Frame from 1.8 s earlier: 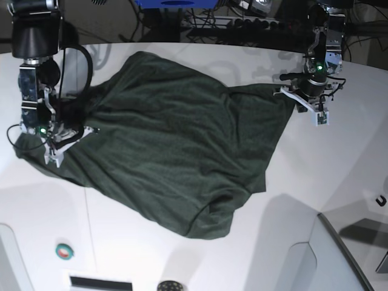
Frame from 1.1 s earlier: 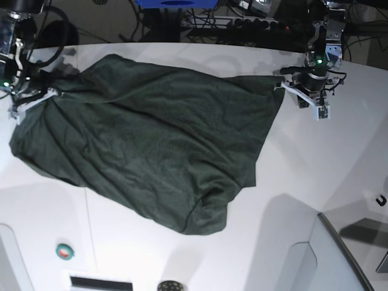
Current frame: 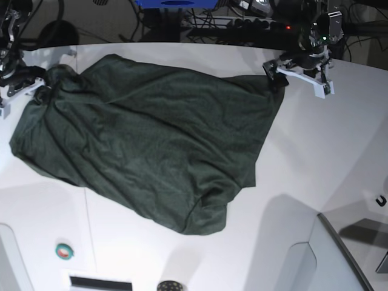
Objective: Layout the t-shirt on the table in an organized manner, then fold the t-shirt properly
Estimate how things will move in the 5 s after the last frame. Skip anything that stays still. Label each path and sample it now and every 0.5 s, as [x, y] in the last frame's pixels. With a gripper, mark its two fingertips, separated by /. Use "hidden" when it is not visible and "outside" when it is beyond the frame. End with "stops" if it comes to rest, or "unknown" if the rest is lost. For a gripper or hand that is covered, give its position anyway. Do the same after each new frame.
dark green t-shirt: [153, 138] [151, 138] [154, 131] [127, 133] [129, 144] [131, 149] [131, 150] [132, 151] [134, 151] [142, 145] [145, 142]
robot's left gripper: [303, 79]/[273, 91] [264, 91]/[255, 94] [286, 99]/[285, 99] [209, 204]/[208, 204] [189, 238]/[187, 239] [185, 280]/[184, 281] [183, 282]/[182, 282] [183, 277]/[182, 278] [184, 277]/[182, 278] [191, 257]/[190, 257] [217, 244]/[216, 244]
robot's right gripper: [40, 96]/[26, 91] [40, 97]/[26, 92] [42, 92]/[28, 88] [42, 92]/[29, 87] [84, 68]/[69, 70] [102, 67]/[87, 72] [173, 93]/[160, 108] [191, 113]/[179, 125] [186, 119]/[174, 129] [178, 90]/[177, 91] [172, 65]/[171, 66]

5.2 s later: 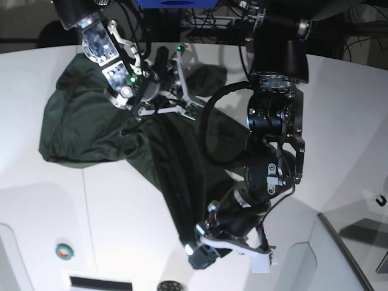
dark green t-shirt: [145, 141] [147, 139] [149, 138] [149, 135] [158, 149] [157, 149] [154, 149] [155, 148] [156, 148] [154, 144] [150, 144]
robot's left gripper: [200, 260]/[199, 260] [136, 256]/[135, 257] [117, 255]/[116, 255] [187, 249]/[185, 249] [234, 253]/[233, 253] [254, 247]/[253, 248] [254, 249]/[252, 249] [279, 243]/[278, 243] [281, 231]/[279, 231] [279, 231]/[278, 232] [257, 238]/[256, 239]
robot's right gripper: [187, 82]/[186, 83] [162, 114]/[148, 128] [146, 103]/[135, 113] [94, 100]/[84, 105] [83, 150]/[74, 152] [74, 126]/[62, 133] [100, 106]/[83, 112] [91, 105]/[74, 105] [94, 120]/[82, 118] [54, 111]/[53, 111] [45, 138]/[44, 138]

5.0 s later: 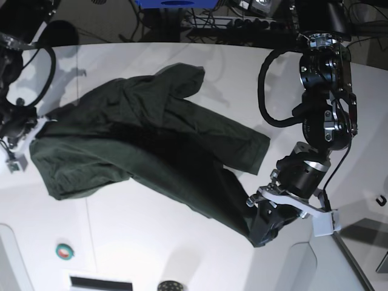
dark green t-shirt: [150, 144] [149, 144] [146, 143] [142, 143] [138, 141] [129, 140] [122, 138] [123, 138] [126, 138] [122, 139] [123, 143]
robot's left gripper: [257, 238]/[256, 239] [260, 237]/[258, 238] [258, 233]/[257, 233] [260, 233]/[259, 233] [260, 235]/[259, 235] [254, 228]/[253, 229] [229, 220]/[228, 221] [232, 217]/[230, 217] [256, 223]/[255, 223] [256, 218]/[255, 219] [257, 219]/[255, 219]
robot's right gripper: [45, 138]/[44, 138] [67, 123]/[48, 124] [100, 105]/[83, 104] [97, 112]/[96, 112] [61, 100]/[60, 100] [28, 108]/[27, 108] [42, 108]/[22, 112] [69, 85]/[51, 85] [50, 86]/[49, 86] [17, 116]/[16, 116] [38, 142]/[25, 145]

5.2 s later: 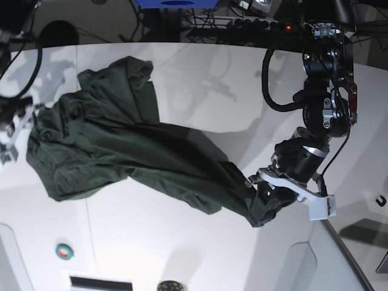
dark green t-shirt: [124, 144] [123, 144] [122, 144] [118, 145] [117, 144] [128, 136] [140, 131] [151, 127] [155, 125] stops
robot's left gripper: [256, 218]/[255, 219] [258, 215]/[257, 215] [258, 215]/[257, 215] [256, 215]/[255, 215] [252, 204]/[251, 204] [272, 132]/[271, 132] [280, 93]/[279, 92] [298, 80]/[284, 80] [330, 112]/[307, 117] [260, 153]/[260, 153] [258, 121]/[258, 121]
robot's right gripper: [39, 130]/[20, 134] [86, 105]/[68, 107] [69, 103]/[68, 103] [5, 105]/[4, 105] outside outside [0, 82]/outside [0, 86]/outside [0, 137]/outside [31, 182]/[16, 177] [41, 164]/[31, 161]

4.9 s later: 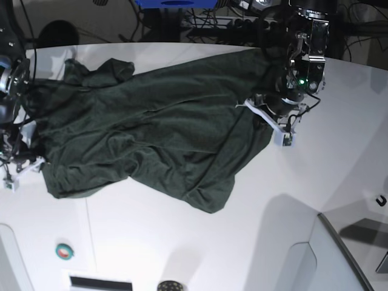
dark green t-shirt: [155, 125] [157, 121] [156, 121] [155, 122] [155, 122] [156, 120] [160, 119] stops
robot's left gripper: [256, 128]/[256, 128] [284, 124]/[284, 124] [253, 123]/[253, 123] [272, 101]/[272, 101] [278, 94]/[278, 94] [279, 93]/[279, 93] [278, 99]/[278, 99] [278, 99]/[278, 99] [279, 100]/[279, 100] [279, 97]/[279, 97] [278, 95]/[278, 95]
robot's right gripper: [43, 166]/[29, 162] [31, 145]/[31, 145] [21, 161]/[5, 158] [60, 184]/[44, 185] [61, 176]/[45, 176] [41, 164]/[39, 164] [46, 150]/[45, 151] [63, 95]/[62, 95] [62, 129]/[45, 133] [87, 154]/[71, 157] [97, 152]/[82, 155]

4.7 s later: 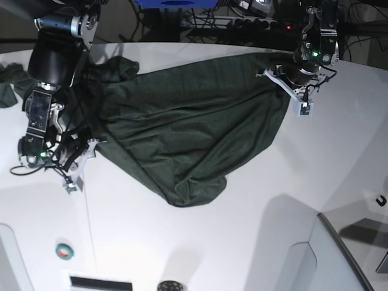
dark green t-shirt: [162, 119] [162, 119] [162, 119] [162, 119] [161, 124] [162, 127] [163, 128] [165, 127] stops
robot's left gripper: [279, 95]/[279, 95] [278, 95]/[278, 95] [278, 95]/[278, 95] [279, 92]/[279, 92] [294, 87]/[294, 87] [297, 83]/[297, 83] stops
robot's right gripper: [95, 152]/[80, 155] [97, 152]/[82, 155] [96, 147]/[92, 148] [87, 156]/[87, 156] [65, 195]/[64, 196] [60, 209]/[59, 209] [54, 167]/[54, 167] [103, 98]/[96, 100] [98, 167]/[82, 170] [104, 165]/[90, 167] [101, 160]/[86, 162]

